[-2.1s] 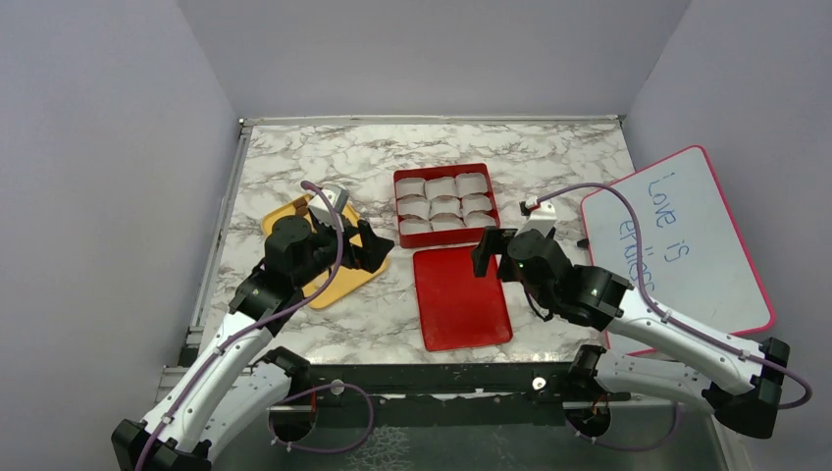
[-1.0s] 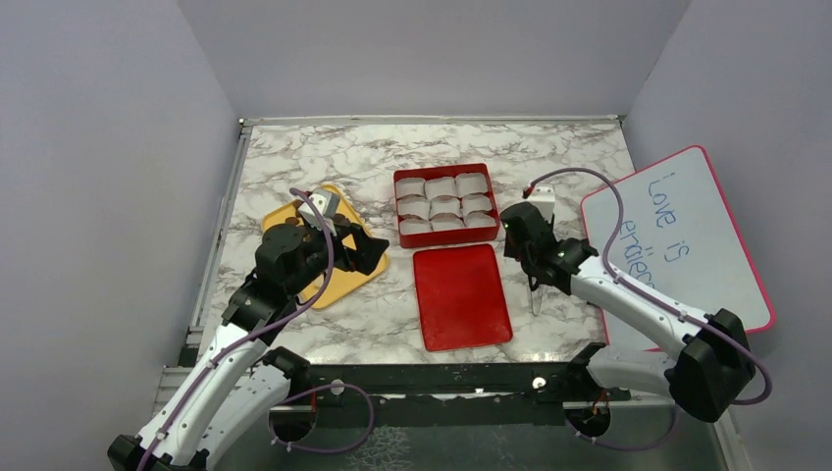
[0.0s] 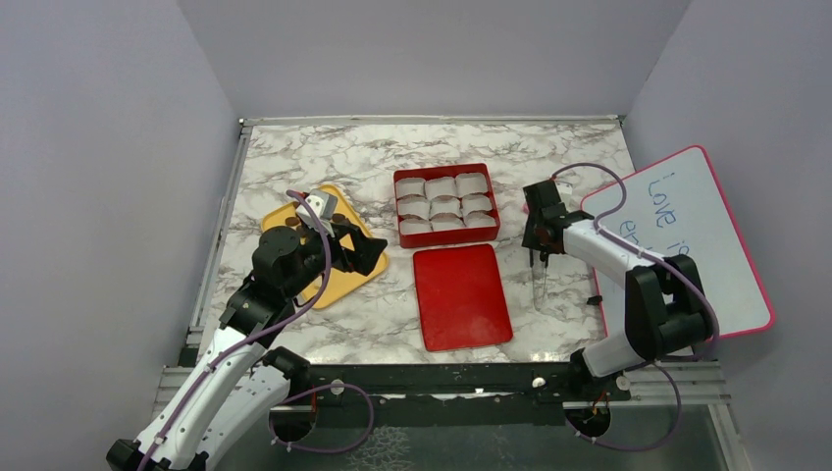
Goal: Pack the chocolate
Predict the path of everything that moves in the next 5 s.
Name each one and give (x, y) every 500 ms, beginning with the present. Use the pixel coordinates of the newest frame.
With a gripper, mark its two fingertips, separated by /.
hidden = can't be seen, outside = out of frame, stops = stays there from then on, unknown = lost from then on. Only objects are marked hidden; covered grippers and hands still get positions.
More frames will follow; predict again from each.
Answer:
metal tongs with black tips: (537, 269) (537, 269) (508, 271) (458, 285) (398, 323) (382, 324) stops
robot's left gripper: (352, 227)/(386, 240) (351, 228)/(385, 241) (326, 232)/(364, 236) (300, 231)/(342, 229) (289, 234)/(331, 228) (291, 233)/(333, 227) (308, 237)/(348, 232) (360, 275)/(396, 277) (379, 312)/(410, 318) (371, 323)/(398, 325) (379, 331)/(396, 335)
robot's right gripper: (532, 243)/(546, 246) (528, 250)/(539, 252) (529, 245)/(529, 245) (454, 269)/(454, 269) (384, 314)/(384, 314) (377, 308)/(380, 309) (376, 294)/(402, 296) (418, 270)/(458, 270) (455, 259)/(493, 258) stops

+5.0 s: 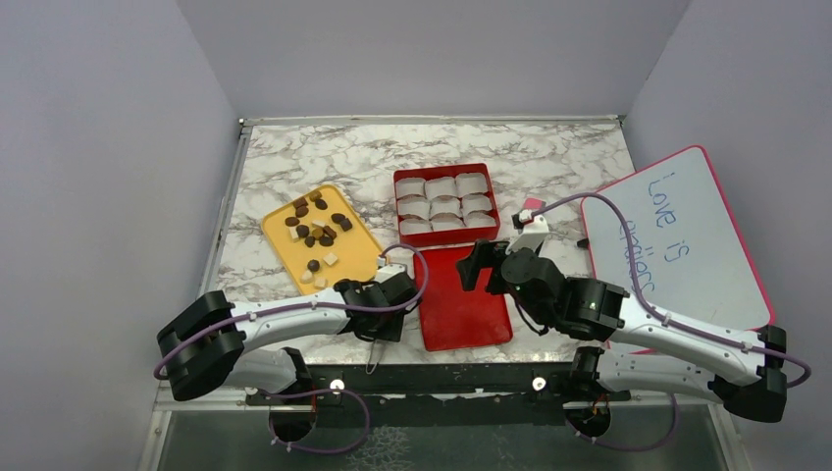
metal tongs with black tips: (386, 321) (386, 320) (386, 319) (399, 295) (401, 282) (401, 279) (402, 277) (384, 258) (353, 239) (342, 229) (338, 225)
robot's left gripper: (379, 331)/(396, 335) (379, 328)/(394, 331) (381, 327)/(393, 330) (394, 299)/(404, 301) (394, 288)/(405, 291) (395, 288)/(405, 292) (393, 286)/(403, 289) (380, 266)/(393, 268) (335, 247)/(348, 246) (337, 244)/(349, 244) (333, 239)/(345, 238)
robot's right gripper: (458, 262)/(496, 260) (457, 265)/(494, 264) (453, 269)/(489, 268) (445, 278)/(476, 277) (428, 271)/(428, 271) (398, 263)/(398, 263) (410, 267)/(410, 267) (425, 257)/(458, 253) (455, 271)/(489, 268) stops

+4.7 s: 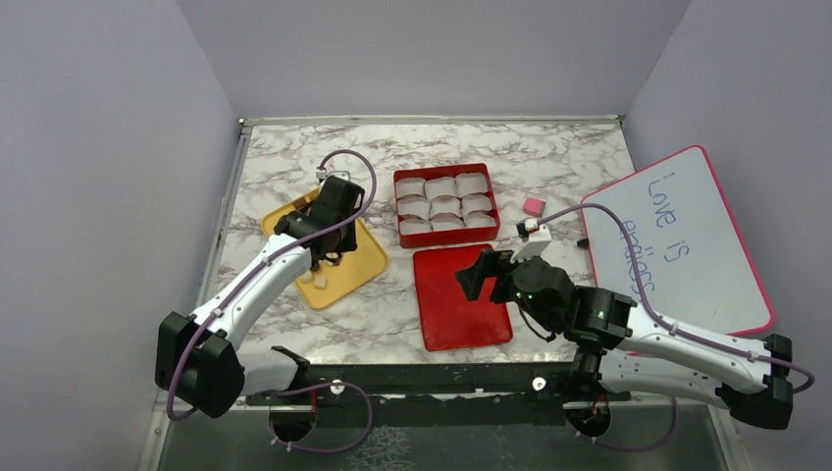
metal tongs with black tips: (338, 226) (338, 224) (338, 225) (339, 226) (346, 212) (372, 195) (392, 193) (402, 194) (402, 194) (391, 187) (364, 186)
robot's left gripper: (335, 241)/(347, 241) (335, 238)/(347, 237) (333, 242)/(345, 240) (337, 243)/(344, 243) (340, 228)/(347, 227) (362, 198)/(369, 198) (401, 192)/(407, 193) (394, 194)/(401, 195) (392, 194)/(403, 196) (389, 184)/(400, 186) (360, 192)/(371, 193)
robot's right gripper: (457, 272)/(492, 269) (459, 271)/(494, 267) (459, 272)/(494, 268) (460, 273)/(495, 269) (461, 273)/(496, 269) (465, 270)/(500, 266) (466, 270)/(501, 267) (473, 269)/(508, 266) stops

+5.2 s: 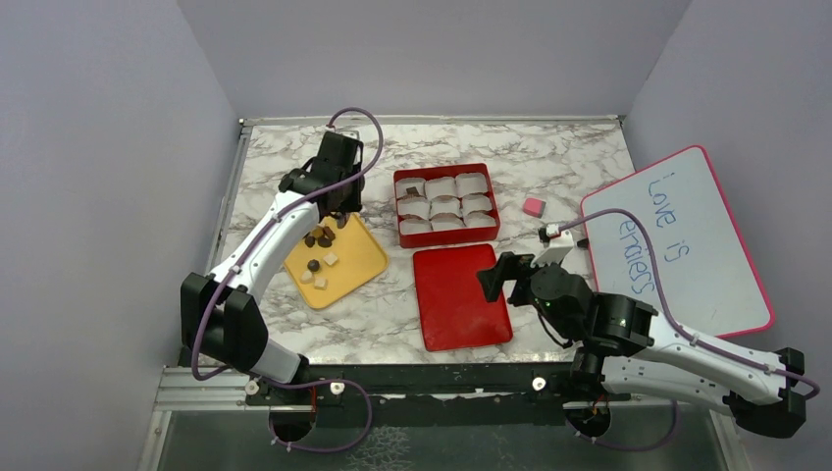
metal tongs with black tips: (348, 191) (333, 209) (334, 212) (335, 214) (335, 219) (335, 217) (351, 204) (385, 196) (416, 196) (427, 197) (426, 196)
robot's left gripper: (343, 203)/(354, 203) (325, 227)/(336, 226) (326, 228)/(338, 227) (328, 229)/(341, 228) (330, 231)/(339, 230) (331, 227)/(339, 227) (344, 200)/(351, 200) (384, 199)/(391, 200) (416, 197)/(422, 198) (418, 196)/(428, 199) (419, 195)/(430, 197)

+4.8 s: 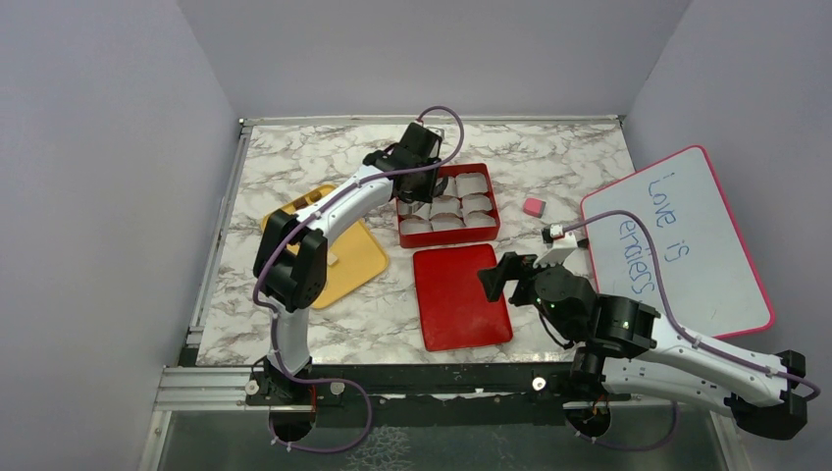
metal tongs with black tips: (428, 198) (423, 193) (389, 200) (337, 216) (336, 225) (335, 234) (336, 236) (342, 226) (347, 216) (377, 197) (428, 192)
robot's left gripper: (419, 195)/(430, 197) (416, 193)/(427, 195) (380, 204)/(392, 205) (331, 225)/(343, 224) (321, 241)/(333, 240) (324, 251)/(336, 249) (329, 249)/(339, 248) (331, 252)/(336, 251) (339, 229)/(345, 229) (369, 198)/(374, 198) (431, 194)/(436, 194)

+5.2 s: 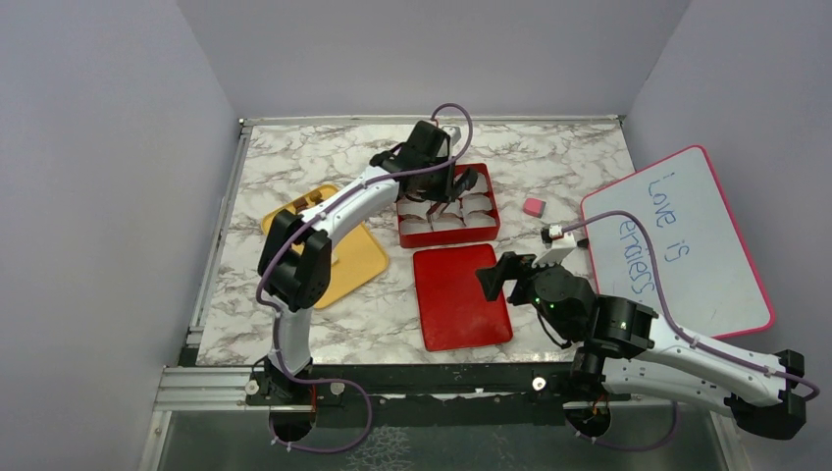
metal tongs with black tips: (451, 195) (453, 196) (454, 196) (450, 195) (424, 194) (365, 220) (339, 243) (325, 265) (329, 267) (331, 256) (346, 238)
robot's left gripper: (448, 197)/(453, 198) (449, 196)/(454, 197) (448, 196)/(456, 198) (447, 194)/(456, 196) (416, 199)/(426, 200) (355, 223)/(365, 223) (328, 253)/(340, 252) (320, 281)/(333, 279) (327, 279)/(336, 278) (330, 267)/(337, 266) (346, 238)/(353, 238)

